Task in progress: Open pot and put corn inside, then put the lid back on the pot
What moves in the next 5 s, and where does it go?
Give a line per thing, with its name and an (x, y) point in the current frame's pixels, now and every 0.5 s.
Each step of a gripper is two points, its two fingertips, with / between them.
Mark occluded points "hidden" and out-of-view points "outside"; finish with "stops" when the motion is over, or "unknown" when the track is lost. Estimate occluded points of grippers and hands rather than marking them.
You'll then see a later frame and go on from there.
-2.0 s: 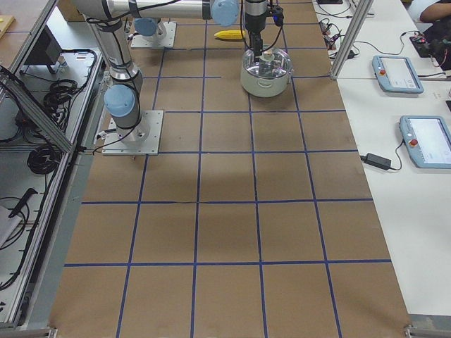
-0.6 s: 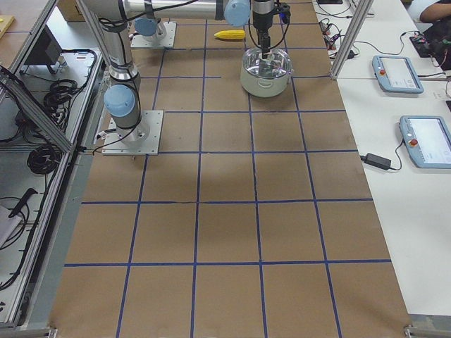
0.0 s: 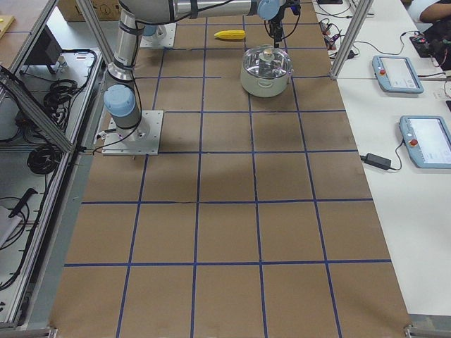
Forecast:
glass pot lid: (267, 62) (267, 62) (267, 62) (267, 62) (267, 62) (269, 57) (273, 57) (286, 71) (290, 80) (292, 88) (293, 96)
robot's left gripper: outside outside outside outside outside outside/(236, 5) (236, 9)/(234, 18) (237, 25)/(235, 34) (237, 31)/(236, 37) (242, 30)/(241, 33) (259, 23)/(259, 25)
robot's right gripper: (272, 35)/(276, 46) (271, 42)/(275, 53) (268, 47)/(272, 57) (268, 49)/(272, 58) (268, 51)/(271, 57) (270, 49)/(273, 55) (273, 41)/(277, 47) (288, 51)/(292, 58) (297, 78)/(300, 87) (298, 83)/(301, 92) (298, 84)/(301, 92)

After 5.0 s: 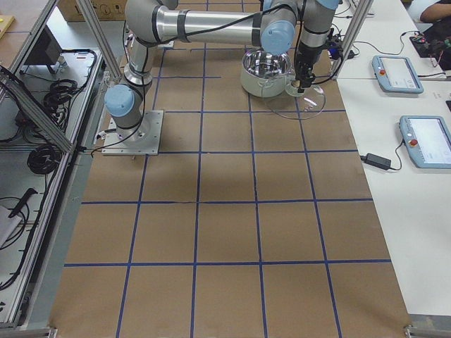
glass pot lid: (293, 96) (293, 96) (293, 95) (292, 90) (291, 85) (288, 76) (280, 59) (274, 55) (270, 57) (267, 58) (266, 60)
robot's left gripper: (261, 22)/(261, 25) (276, 31)/(276, 34) (281, 46)/(281, 49) (278, 48)/(277, 56) (277, 39)/(277, 50) (269, 12)/(270, 23) outside/(252, 2) outside outside stops
robot's right gripper: (298, 84)/(301, 92) (297, 84)/(300, 92) (297, 83)/(300, 92) (297, 83)/(300, 92) (297, 77)/(300, 86) (293, 62)/(296, 70) (285, 47)/(287, 54) (274, 41)/(276, 47) (269, 46)/(271, 52) stops

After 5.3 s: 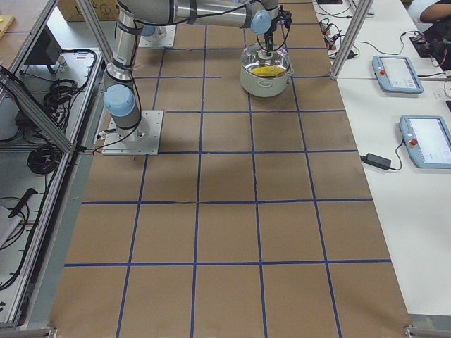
robot's right gripper: (268, 50)/(269, 56) (268, 50)/(269, 56) (269, 50)/(271, 56) (270, 51)/(271, 57) (270, 46)/(272, 57) (277, 46)/(279, 58) (281, 47)/(285, 61) (265, 38)/(269, 53) (248, 38)/(251, 52) (245, 42)/(250, 56) (253, 43)/(259, 57)

